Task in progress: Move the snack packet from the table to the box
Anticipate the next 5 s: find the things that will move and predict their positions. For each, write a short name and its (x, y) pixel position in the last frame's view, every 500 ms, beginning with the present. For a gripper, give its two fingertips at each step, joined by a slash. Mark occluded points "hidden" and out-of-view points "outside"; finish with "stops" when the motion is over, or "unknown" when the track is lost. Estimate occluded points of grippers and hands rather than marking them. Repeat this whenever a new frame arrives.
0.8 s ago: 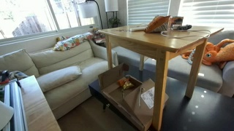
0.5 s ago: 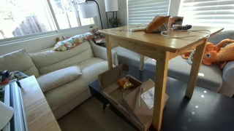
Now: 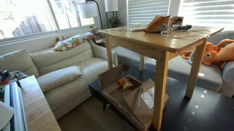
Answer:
orange snack packet: (158, 24) (158, 24) (158, 24) (158, 24) (158, 24) (158, 24) (158, 24) (156, 23) (155, 21) (145, 16) (123, 8)
gripper: outside outside outside outside (172, 3)/outside (173, 8)/(157, 1) (175, 17)/(161, 10) (173, 21)/(166, 17) (169, 21)/(169, 21) (156, 3)/(156, 3) outside

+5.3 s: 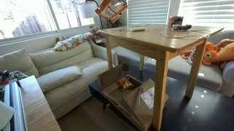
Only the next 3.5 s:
orange snack packet: (112, 8) (110, 22) (107, 40) (106, 51) (109, 58) (111, 68) (111, 71) (112, 74)
gripper: outside (119, 3)/(119, 3) (114, 34)/(114, 34) (113, 42)/(113, 42) (115, 48)/(115, 47) (114, 58)/(114, 58) (116, 60)/(116, 60) (112, 68)/(111, 65)

